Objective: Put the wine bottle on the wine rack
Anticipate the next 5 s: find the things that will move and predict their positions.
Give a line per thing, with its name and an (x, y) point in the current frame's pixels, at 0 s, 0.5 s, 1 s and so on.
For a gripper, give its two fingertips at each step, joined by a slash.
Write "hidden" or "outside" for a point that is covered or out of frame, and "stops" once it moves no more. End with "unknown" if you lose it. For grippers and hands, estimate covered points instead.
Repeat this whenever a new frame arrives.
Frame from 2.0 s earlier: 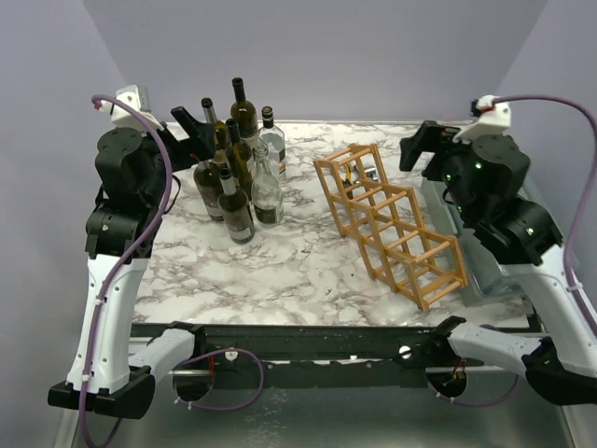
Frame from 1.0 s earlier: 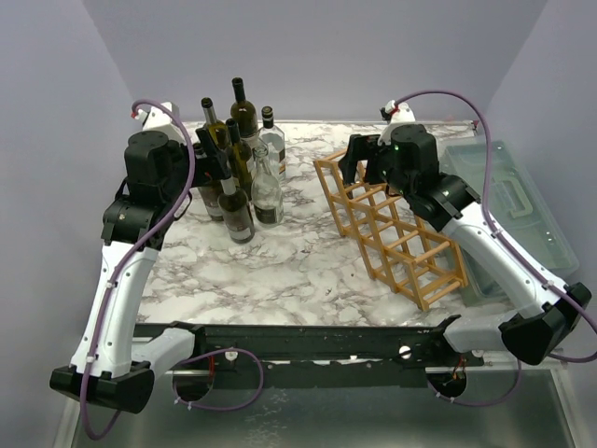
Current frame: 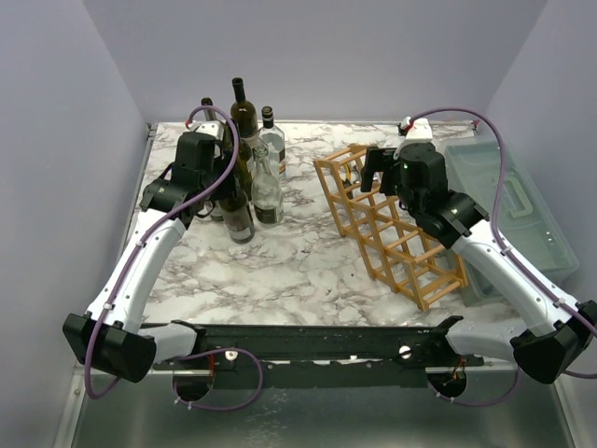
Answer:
green wine bottle with white label: (236, 209) (235, 212) (246, 220) (275, 222) (282, 228) (283, 229) (287, 236) (297, 248) (306, 275) (323, 278) (337, 275)
robot's left gripper: (216, 185)/(235, 184) (220, 186)/(229, 186) (231, 195)/(239, 195) (254, 194)/(261, 194) (259, 197)/(266, 197) (260, 199)/(267, 198) (261, 200)/(269, 200) (218, 173)/(253, 175) (210, 183)/(246, 181) (220, 186)/(254, 184) (229, 190)/(262, 190)
robot's right gripper: (364, 169)/(400, 168) (337, 181)/(368, 171) (293, 216)/(318, 196) (280, 237)/(301, 211) (271, 234)/(294, 209) (265, 229)/(286, 203) (266, 229)/(281, 207) (281, 257)/(286, 230) (299, 289)/(296, 261) (314, 287)/(307, 259) (329, 285)/(321, 259)

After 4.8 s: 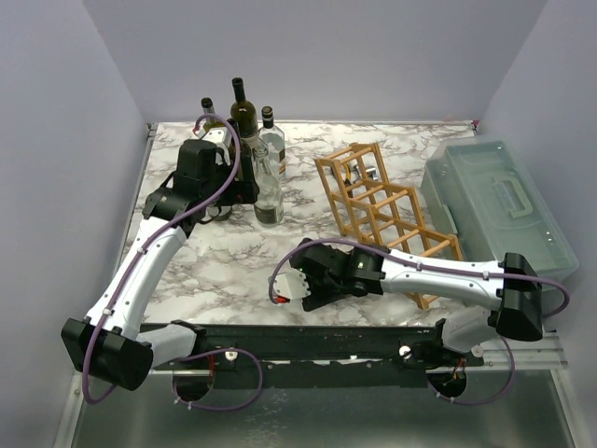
green wine bottle with white label: (332, 276) (345, 273) (359, 267) (360, 265) (361, 263) (362, 263) (360, 265) (360, 266) (361, 264) (365, 260) (370, 257)
robot's left gripper: (225, 190)/(259, 189) (250, 204)/(277, 205) (272, 259)/(289, 253) (306, 277)/(313, 274) (316, 287)/(321, 285) (321, 286)/(326, 285) (322, 285)/(326, 284) (325, 285)/(330, 285) (329, 285)/(334, 285) (331, 278)/(336, 281) (335, 274)/(340, 278)
robot's right gripper: (324, 285)/(316, 258) (343, 287)/(333, 261) (345, 282)/(337, 258) (342, 280)/(334, 255) (344, 280)/(337, 256) (341, 290)/(336, 256) (324, 272)/(343, 237) (350, 217)/(376, 209) (360, 214)/(369, 212) (361, 211)/(367, 210) (357, 213)/(363, 212)

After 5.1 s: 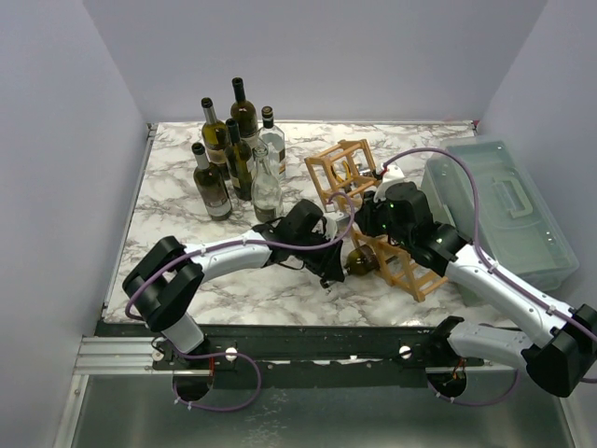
green wine bottle with brown label: (211, 186) (211, 186) (211, 186) (211, 186) (211, 186) (211, 186) (211, 186) (211, 186) (209, 187) (205, 200) (233, 224)
robot's left gripper: (338, 274)/(343, 278) (348, 267)/(354, 270) (344, 273)/(350, 276) (316, 244)/(339, 250) (279, 175)/(309, 185) (235, 160)/(273, 167) (197, 161)/(239, 159) (175, 160)/(211, 151) (185, 159)/(206, 155) (186, 170)/(196, 169) (216, 189)/(226, 189)
robot's right gripper: (355, 216)/(360, 215) (355, 218)/(360, 216) (358, 216)/(363, 215) (360, 215)/(365, 214) (356, 208)/(379, 203) (349, 187)/(378, 181) (319, 185)/(346, 177) (321, 191)/(347, 181) (325, 197)/(351, 185) (325, 197)/(351, 185) (296, 227)/(317, 207)

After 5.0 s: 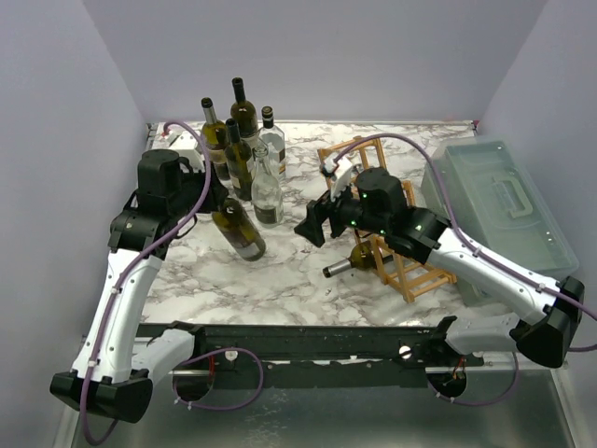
green wine bottle with brown label: (234, 224) (262, 231) (276, 236) (280, 239) (286, 236) (293, 230) (299, 223) (305, 214) (317, 211) (324, 216) (326, 225)
robot's left gripper: (217, 190)/(227, 190) (253, 192)/(261, 195) (263, 193)/(271, 196) (263, 193)/(275, 197) (234, 179)/(266, 187) (181, 166)/(221, 162) (197, 186)/(234, 180) (207, 195)/(244, 191) (210, 200)/(247, 198) (208, 199)/(245, 198) (219, 209)/(251, 208)
robot's right gripper: (295, 228)/(316, 208) (271, 239)/(291, 213) (257, 241)/(275, 212) (259, 237)/(272, 215) (271, 250)/(281, 225) (276, 237)/(284, 210) (286, 232)/(288, 207) (292, 225)/(291, 201) (302, 225)/(299, 201) (311, 230)/(307, 207) (320, 239)/(316, 216)

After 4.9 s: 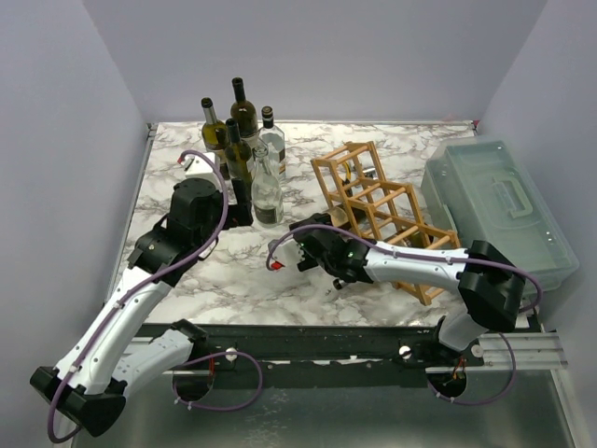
green wine bottle with white label: (382, 260) (384, 263) (385, 265) (385, 266) (379, 277) (372, 281) (371, 279) (371, 276) (370, 272) (370, 270) (372, 265)
wooden wine rack: (385, 221) (384, 222) (383, 224) (382, 225) (384, 237) (383, 244) (383, 243) (383, 240) (385, 237) (385, 234) (384, 230)
robot's left gripper: (213, 205)/(250, 203) (234, 239)/(257, 234) (268, 245)/(281, 239) (279, 247)/(283, 245) (281, 249)/(285, 247) (280, 252)/(284, 249) (281, 254)/(284, 251) (282, 258)/(285, 255) (286, 256)/(290, 254) stops
robot's right gripper: (320, 239)/(315, 215) (316, 239)/(313, 215) (310, 243)/(308, 219) (311, 243)/(308, 219) (315, 250)/(313, 224) (297, 225)/(321, 197) (315, 205)/(331, 196) (323, 202)/(324, 201) (329, 196)/(330, 195) (329, 193)/(331, 192) (326, 190)/(328, 189)

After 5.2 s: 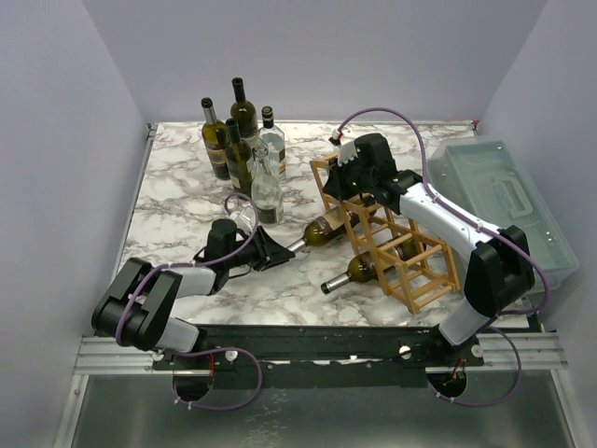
green wine bottle with brown label: (333, 224) (339, 221) (345, 219) (346, 218) (344, 220) (345, 220) (349, 219) stops
robot's left gripper: (288, 257)/(292, 254) (303, 248)/(307, 246) (309, 245)/(313, 242) (295, 258)/(310, 245) (287, 256)/(302, 245) (301, 251)/(303, 250) (299, 250)/(305, 247) (281, 255)/(297, 247) (265, 256)/(287, 248) (240, 228)/(270, 226) (197, 200)/(232, 190)
robot's right gripper: (326, 190)/(328, 189) (325, 191)/(327, 190) (324, 191)/(327, 189) (323, 192)/(327, 190) (321, 201)/(331, 197) (321, 201)/(331, 197) (321, 202)/(331, 197) (317, 202)/(336, 194) (318, 197)/(341, 187) (320, 195)/(344, 183) (326, 197)/(349, 185)

